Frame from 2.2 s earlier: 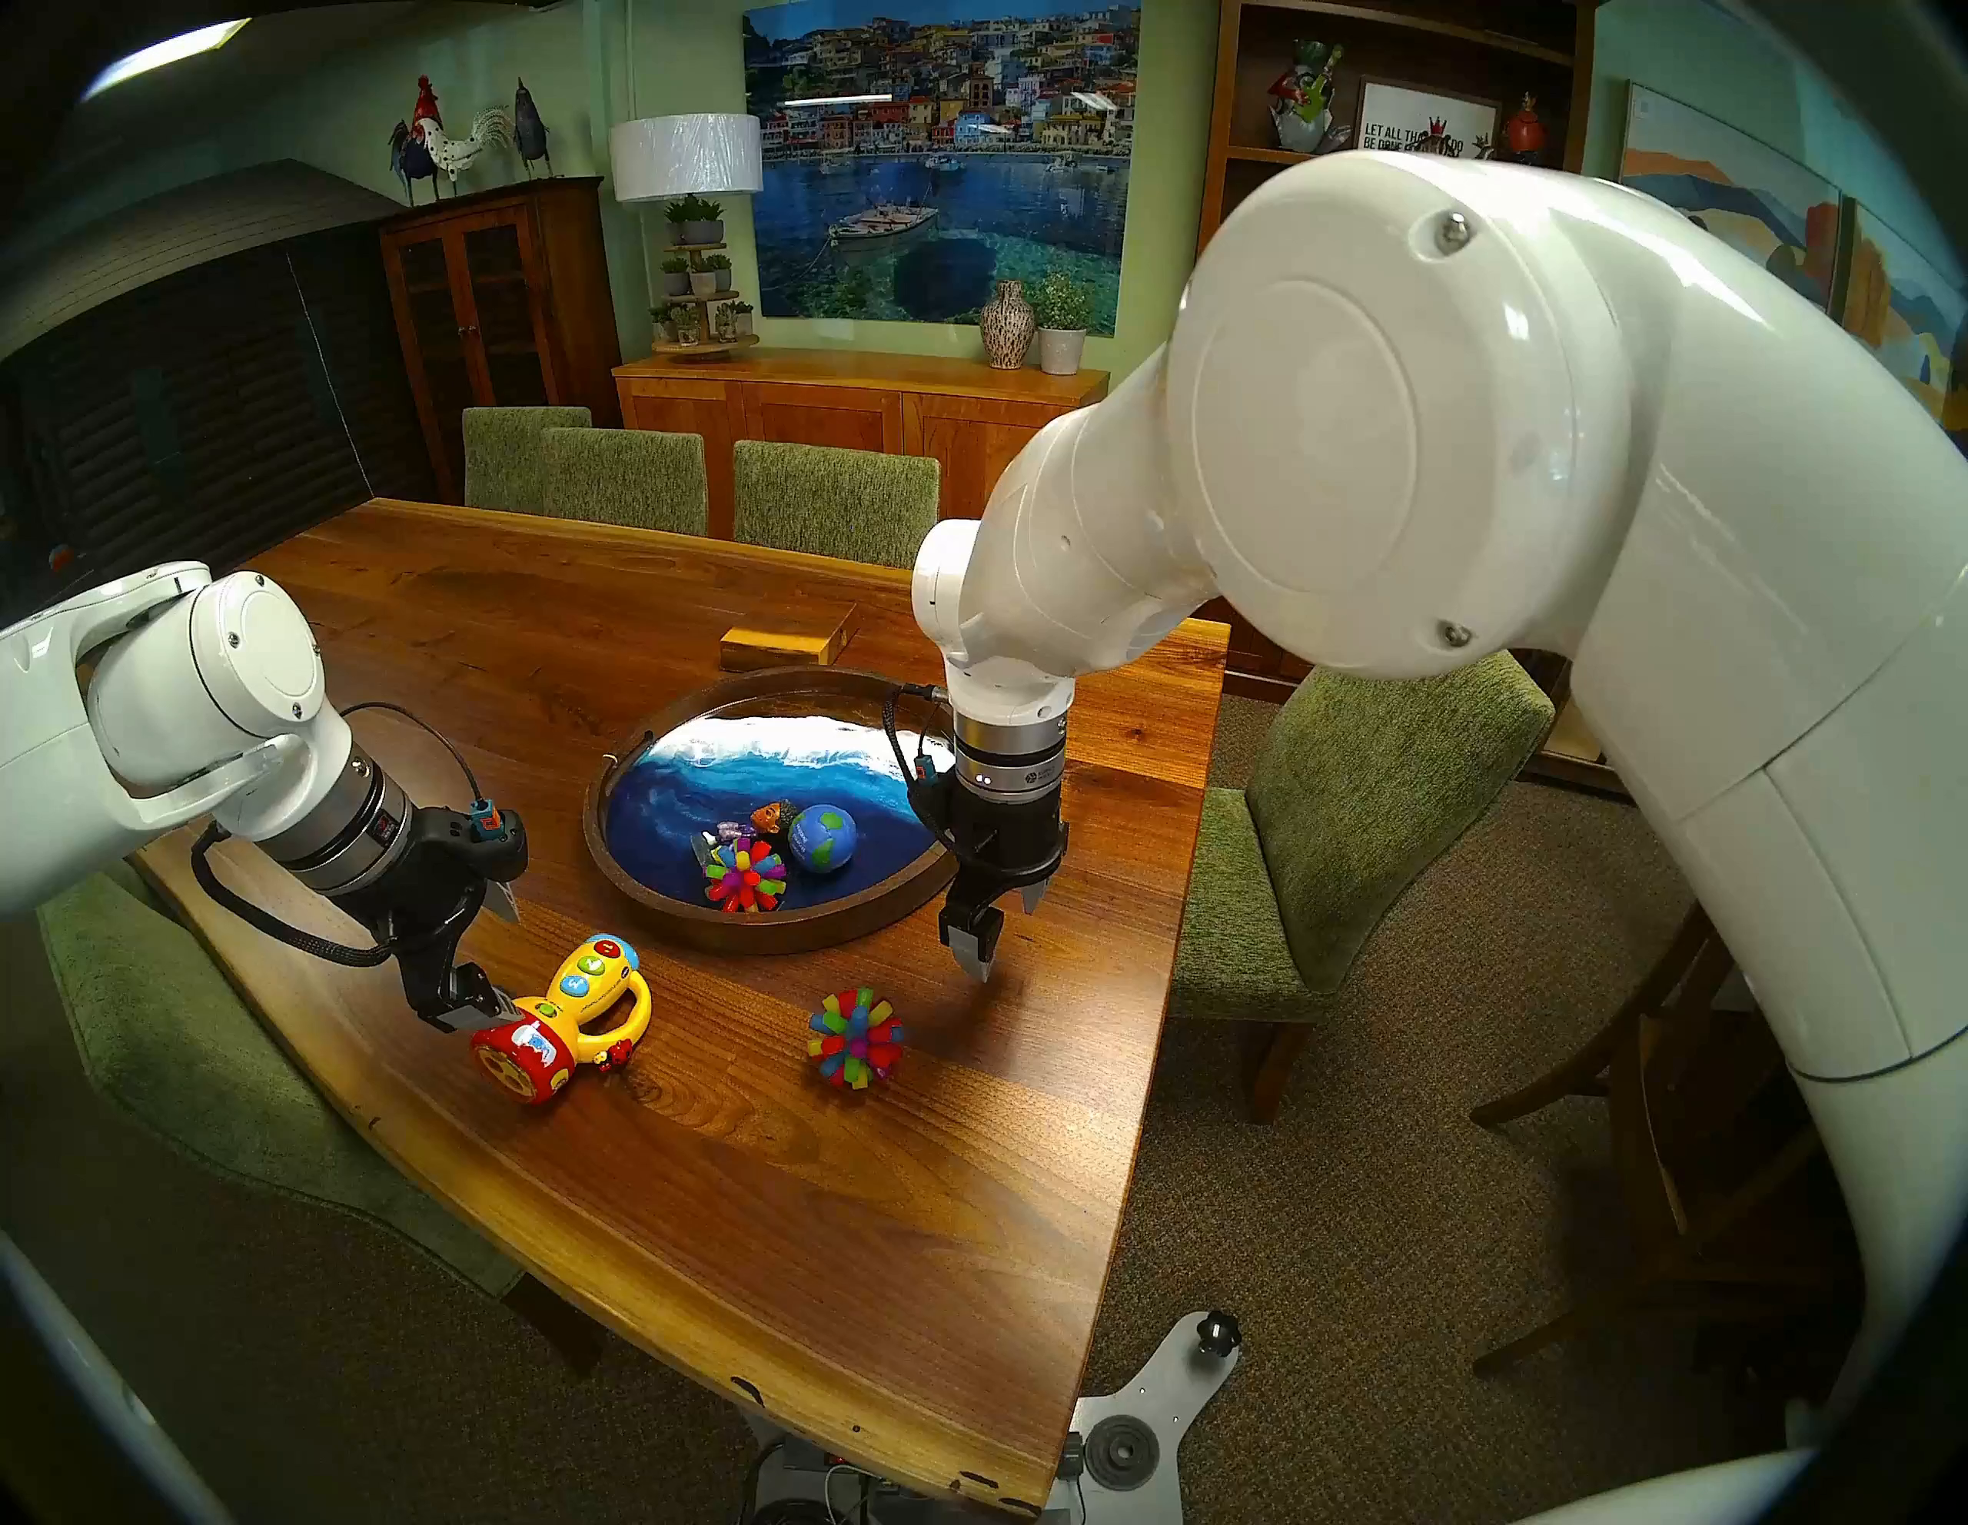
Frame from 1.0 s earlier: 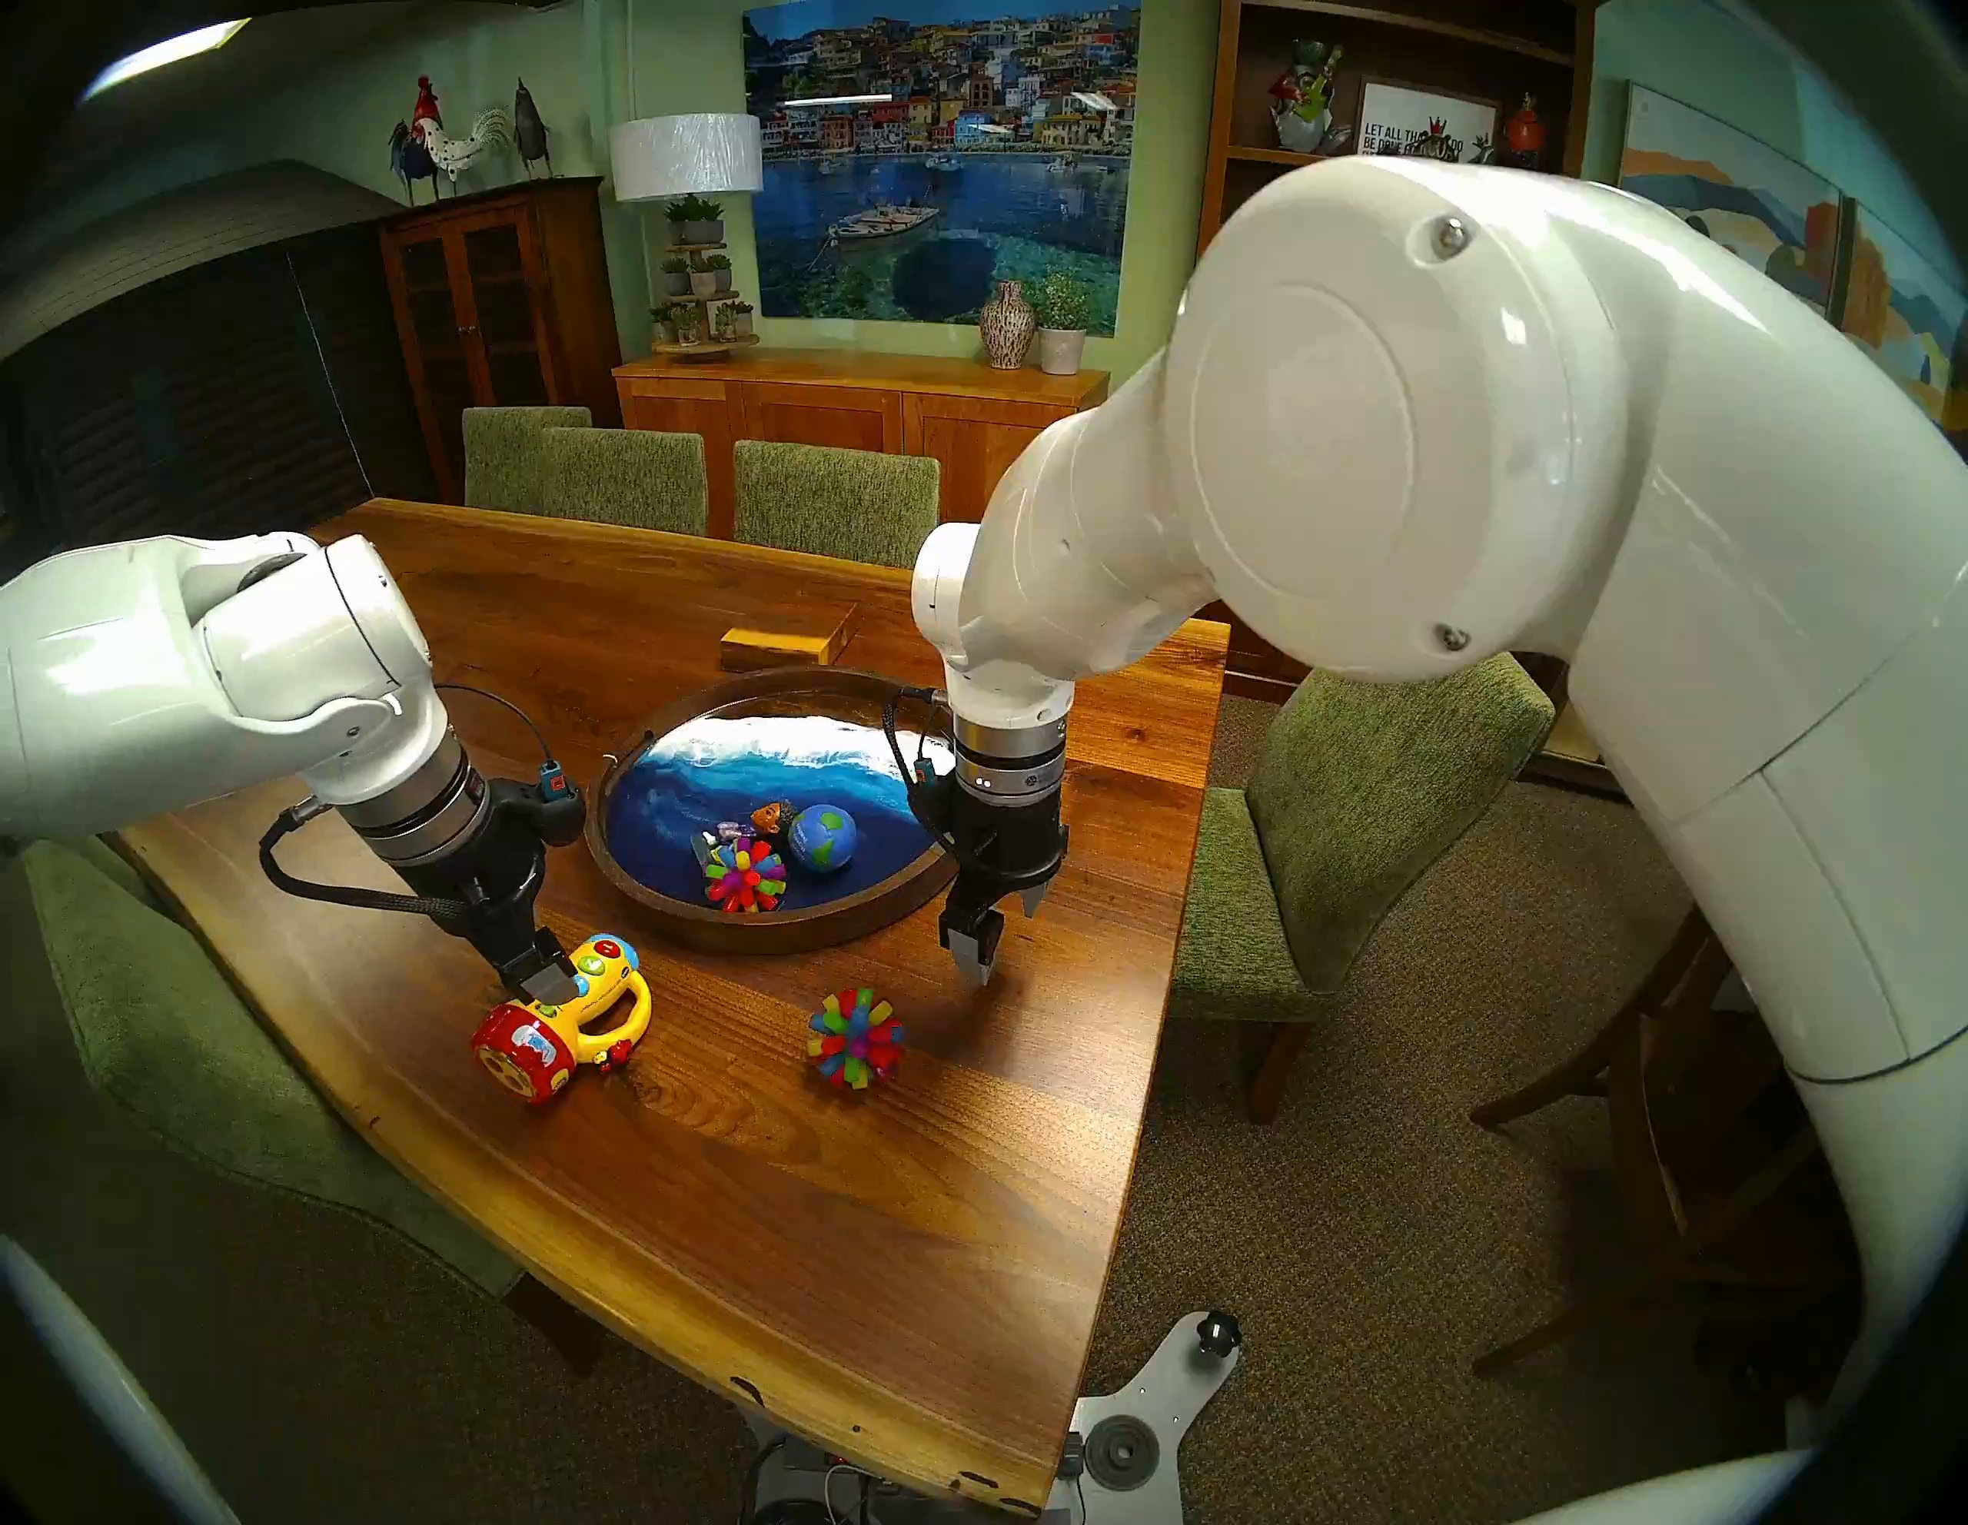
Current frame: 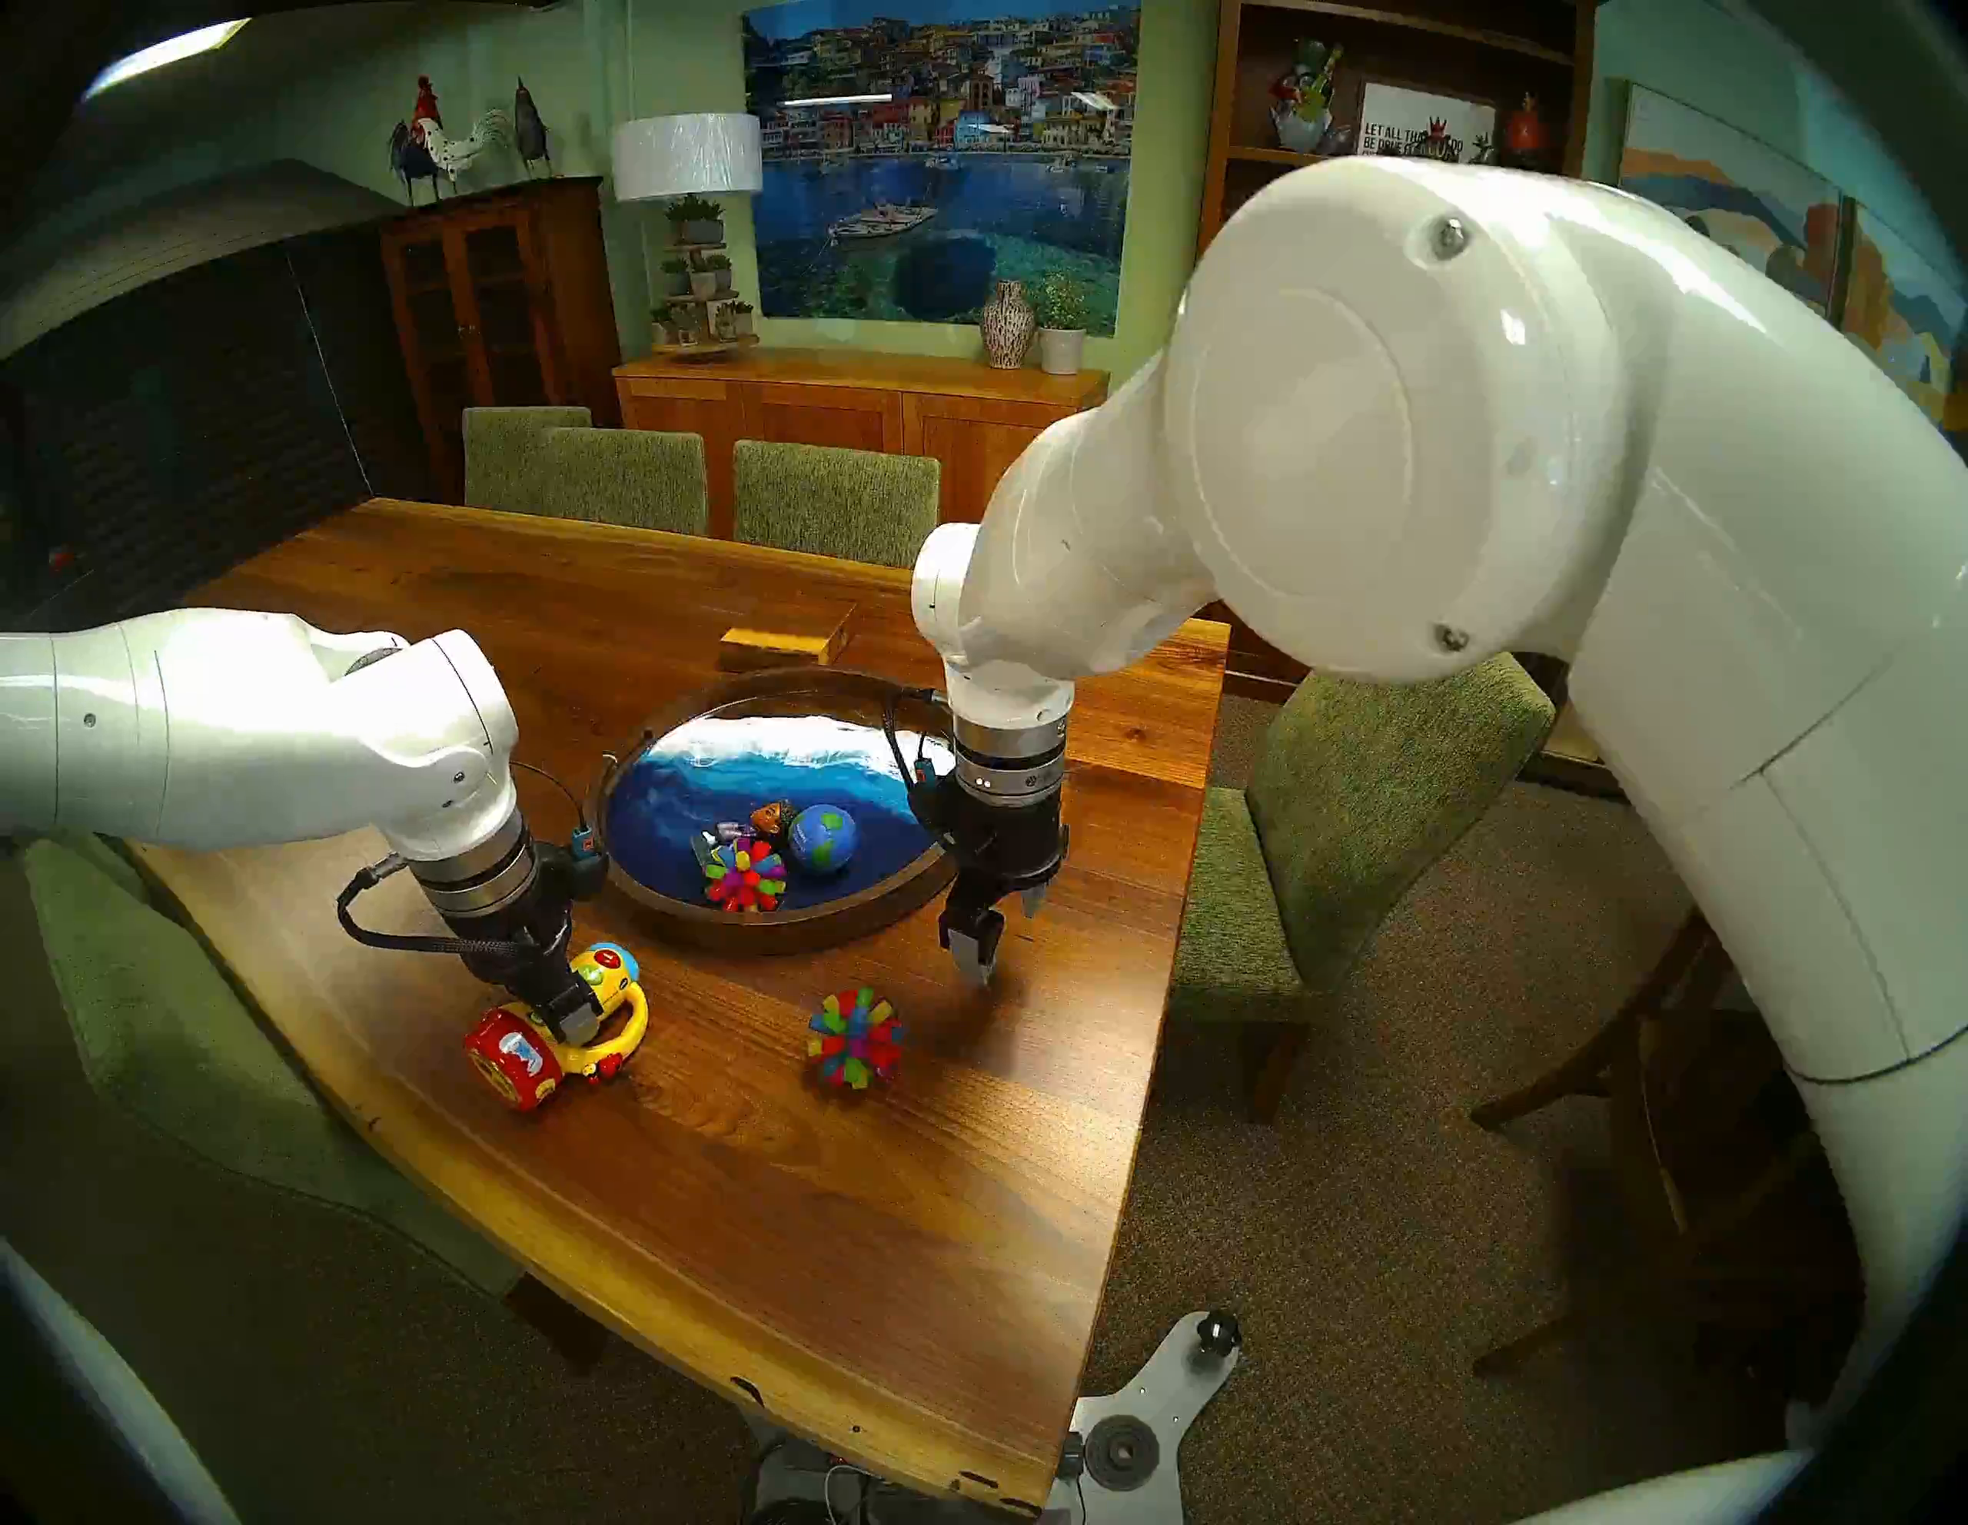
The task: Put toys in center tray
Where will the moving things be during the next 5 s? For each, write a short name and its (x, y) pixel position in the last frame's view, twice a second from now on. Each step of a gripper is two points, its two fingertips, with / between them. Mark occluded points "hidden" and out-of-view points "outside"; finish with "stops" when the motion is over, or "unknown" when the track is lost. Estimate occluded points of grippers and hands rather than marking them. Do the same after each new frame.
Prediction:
yellow and red toy flashlight: (557, 1027) (552, 1023) (562, 965) (589, 870) (618, 823) (643, 812) (657, 804) (675, 810) (684, 818) stops
multicolored spiky ball: (741, 873) (741, 873) (741, 873) (741, 873) (741, 873) (741, 873) (741, 873) (743, 875) (758, 872) (781, 864) (790, 861)
robot's left gripper: (523, 955)/(572, 1014) (539, 979)/(563, 1009) (550, 958)/(564, 976) (571, 831)/(585, 846) (615, 789)/(629, 804) (635, 781)/(649, 794) (645, 762)/(658, 774) (668, 779)/(682, 790) (669, 751)/(719, 785) (648, 703)/(694, 735) (616, 704)/(654, 736)

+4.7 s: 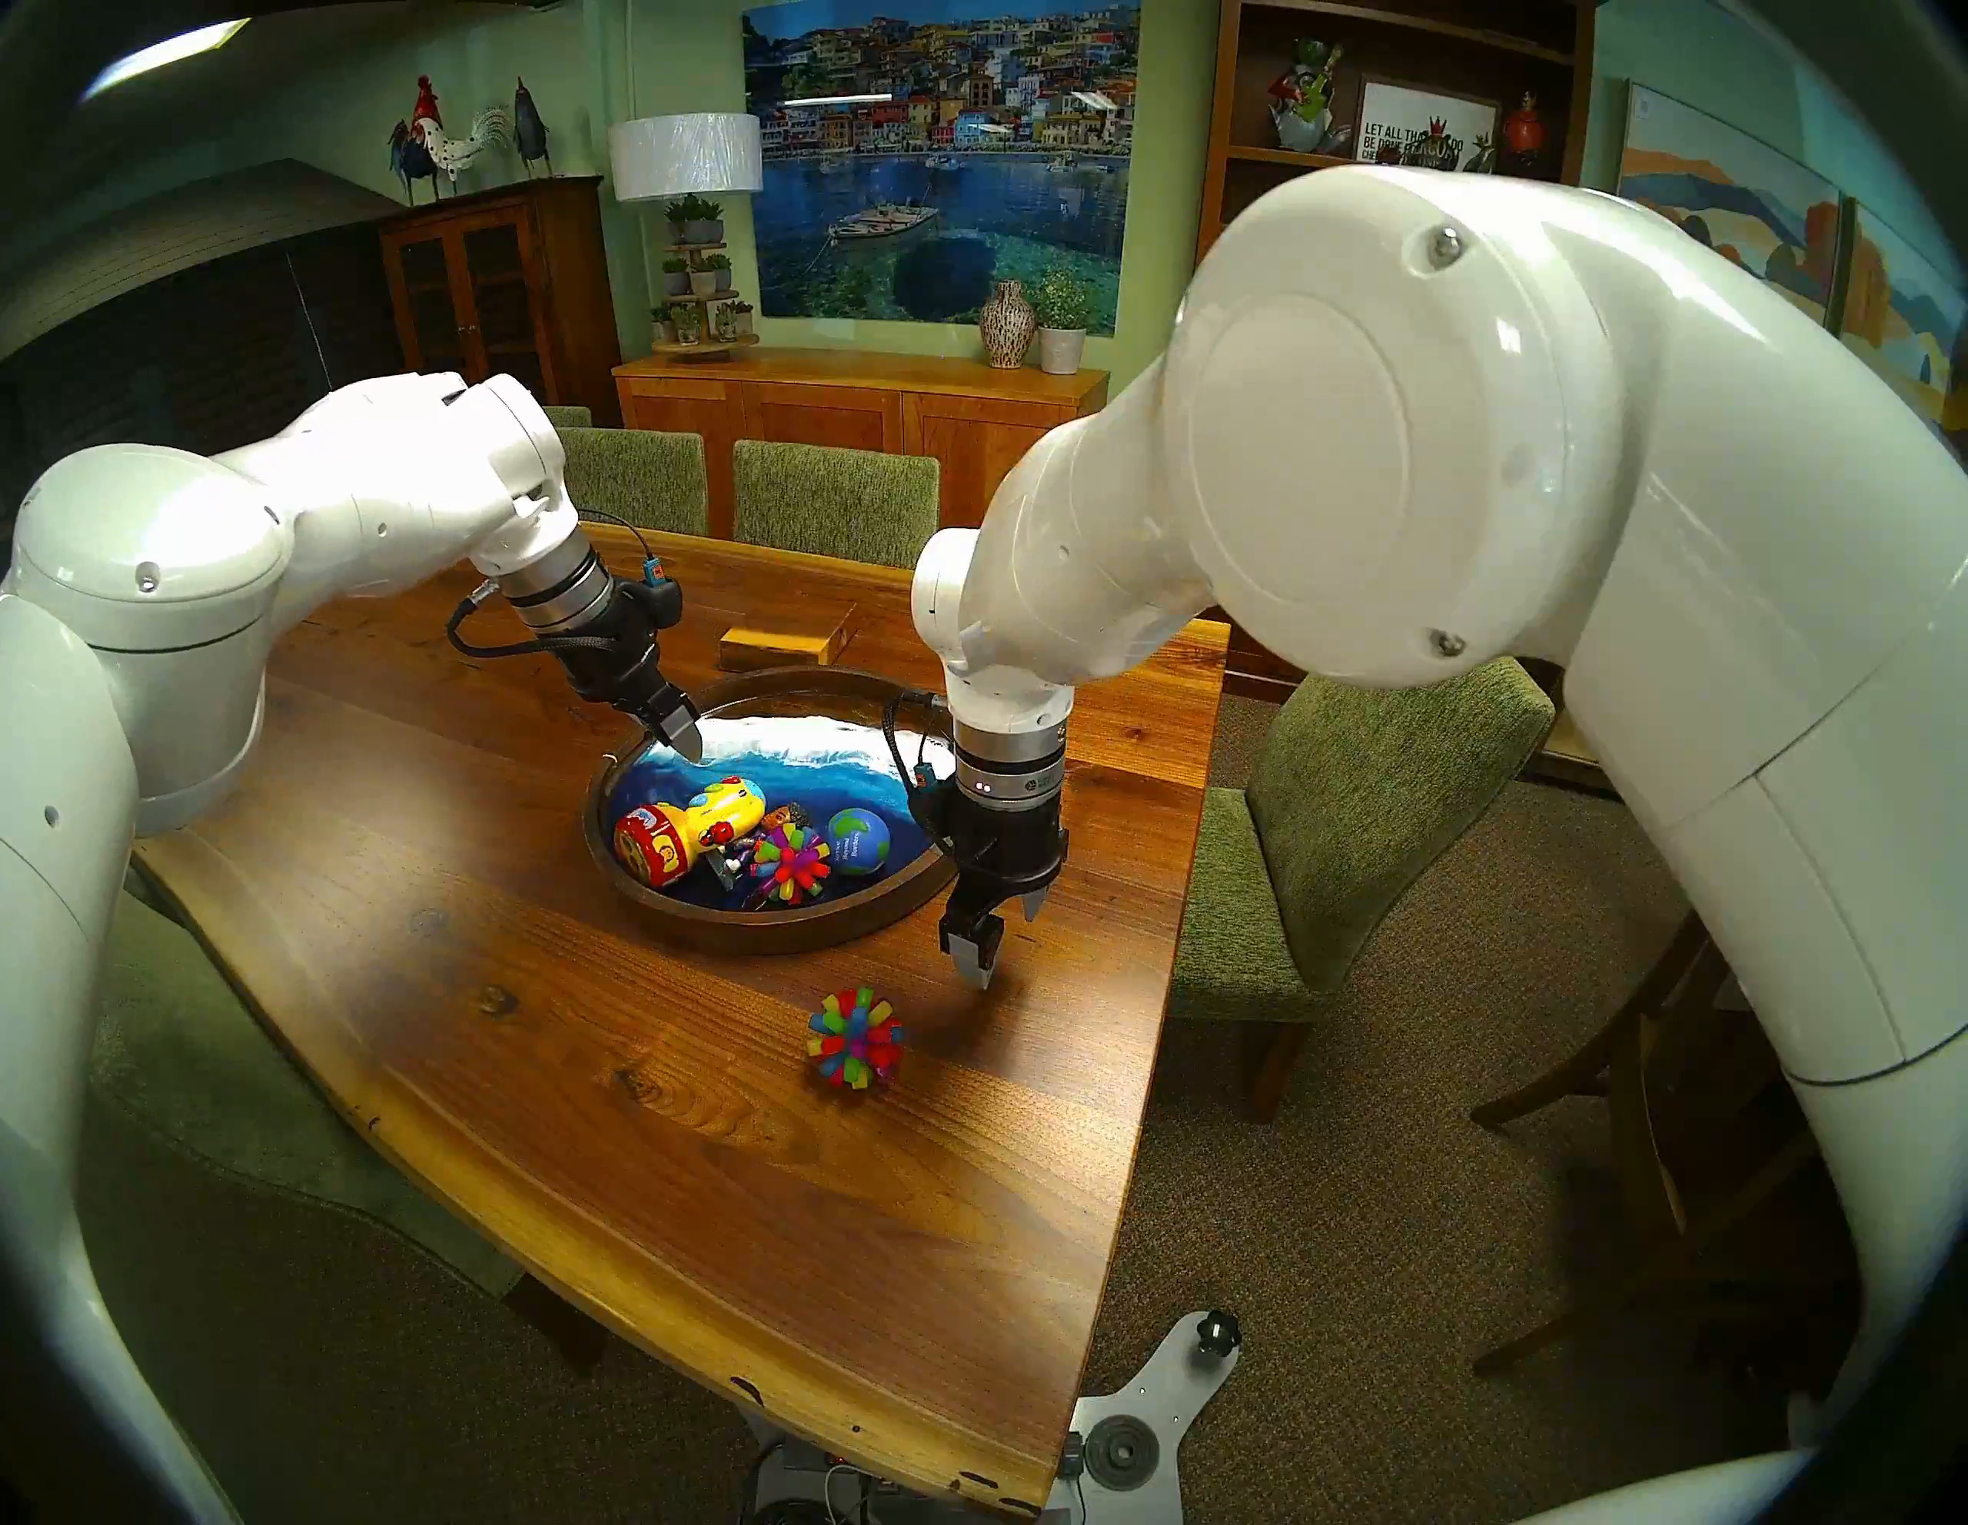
robot's left gripper: (634, 698)/(678, 729) (606, 717)/(640, 752) (609, 778)/(624, 819) (625, 840)/(617, 889) (662, 913)/(630, 977) (706, 939)/(662, 1022) (719, 935)/(689, 1036) (648, 917)/(645, 1024) (644, 922)/(647, 1025) (708, 935)/(708, 1037) (769, 941)/(774, 1038)

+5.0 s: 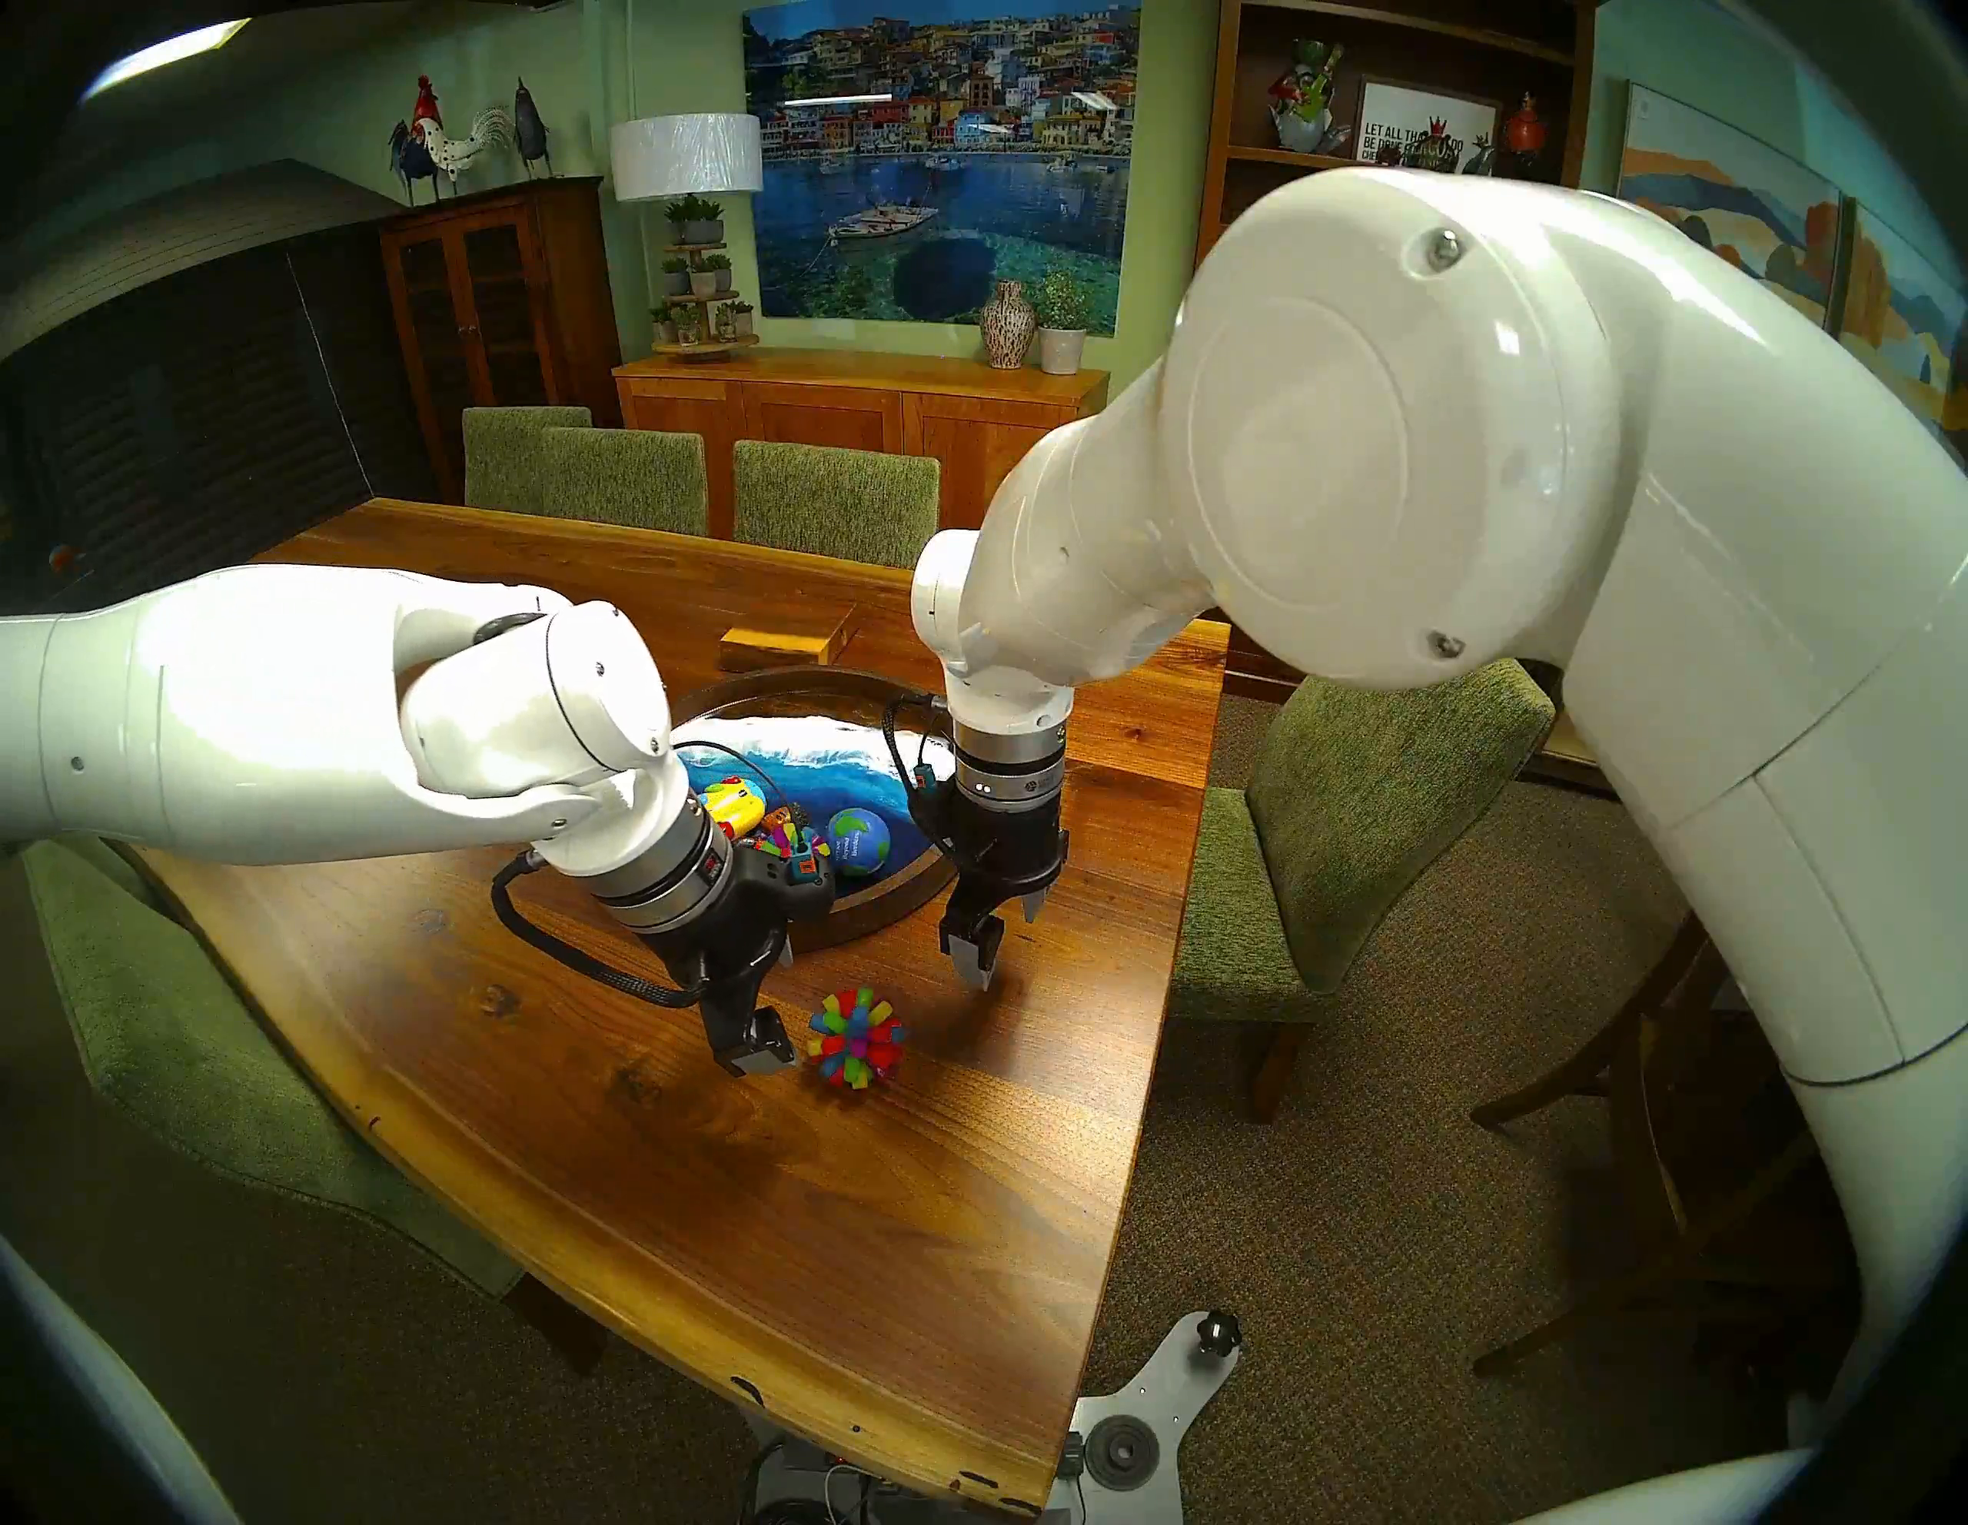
multicolored spiky ball: (855, 1036) (855, 1036) (859, 1023) (829, 958) (771, 822) (781, 749) (843, 762) (895, 768) (914, 747) (927, 735) (929, 735)
robot's left gripper: (769, 941)/(774, 1038) (822, 949)/(828, 1040) (846, 975)/(849, 1013) (793, 933)/(793, 942) (719, 775)/(721, 781) (716, 723)/(720, 732) (727, 731)/(734, 746) (709, 722)/(733, 781) (603, 756)/(623, 818) (557, 831)/(562, 902) (541, 873)/(535, 962)

